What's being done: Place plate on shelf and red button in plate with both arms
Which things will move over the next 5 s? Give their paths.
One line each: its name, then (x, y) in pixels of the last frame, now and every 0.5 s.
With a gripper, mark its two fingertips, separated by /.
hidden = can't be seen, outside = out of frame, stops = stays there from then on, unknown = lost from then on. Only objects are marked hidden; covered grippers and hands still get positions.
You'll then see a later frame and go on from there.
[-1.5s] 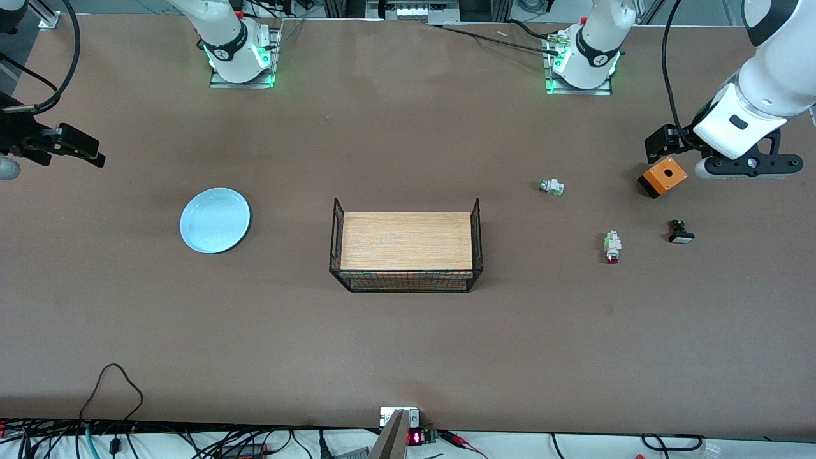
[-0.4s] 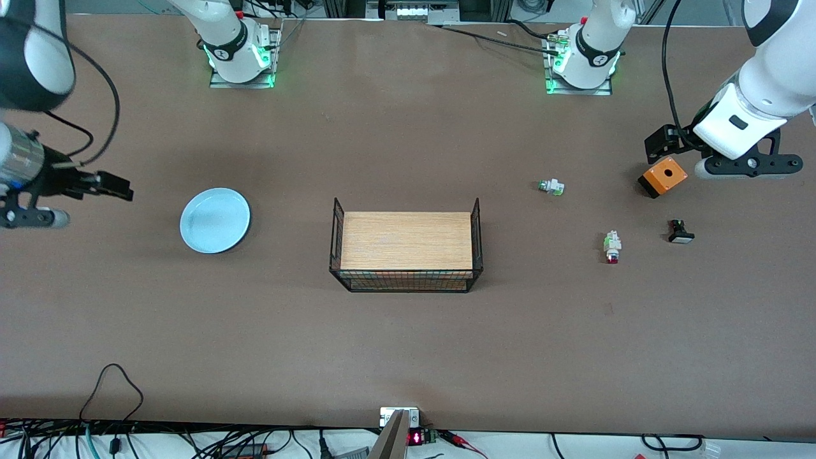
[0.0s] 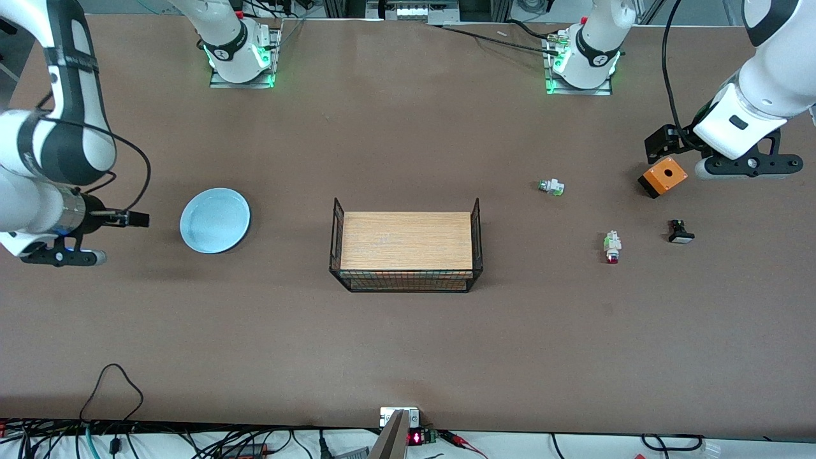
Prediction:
light blue plate: (214, 221) (214, 221) (214, 221) (215, 219) (214, 215) (186, 204) (222, 207) (298, 196) (359, 210) (379, 222) (392, 224)
robot's right gripper: (104, 220)/(145, 223) (139, 229)/(174, 232) (166, 218)/(191, 219) (180, 216)/(182, 216) (176, 213)/(176, 213) (142, 199)/(143, 199) (181, 185)/(182, 185) (266, 163)/(267, 164) (336, 176)/(336, 177) (348, 190)/(349, 191) (371, 191)/(372, 192)

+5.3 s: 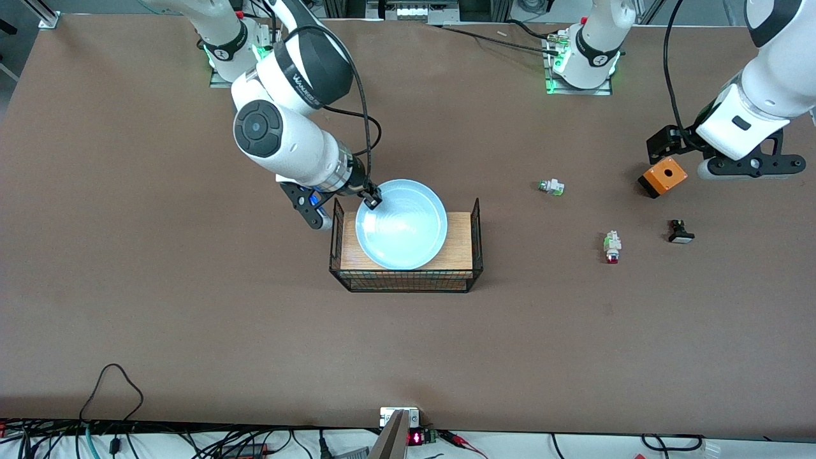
red push button: (612, 247) (612, 247) (612, 247) (612, 247) (612, 247) (612, 247) hidden (435, 207) (406, 218) (392, 228) (391, 228)
robot's left gripper: (652, 160)/(702, 158) (644, 159)/(692, 158) (629, 194)/(672, 192) (611, 228)/(648, 228) (601, 240)/(633, 242) (605, 242)/(616, 244) (582, 214)/(595, 218) (484, 179)/(498, 186) (393, 205)/(405, 212) (392, 213)/(414, 225) (444, 201)/(481, 219)
robot's right gripper: (375, 192)/(375, 193) (372, 193)/(372, 194) (371, 200)/(372, 201) (357, 199)/(371, 213) (324, 176)/(353, 201) (199, 197)/(240, 210) (97, 210)/(143, 212) (63, 185)/(111, 187) (60, 167)/(108, 169) stops

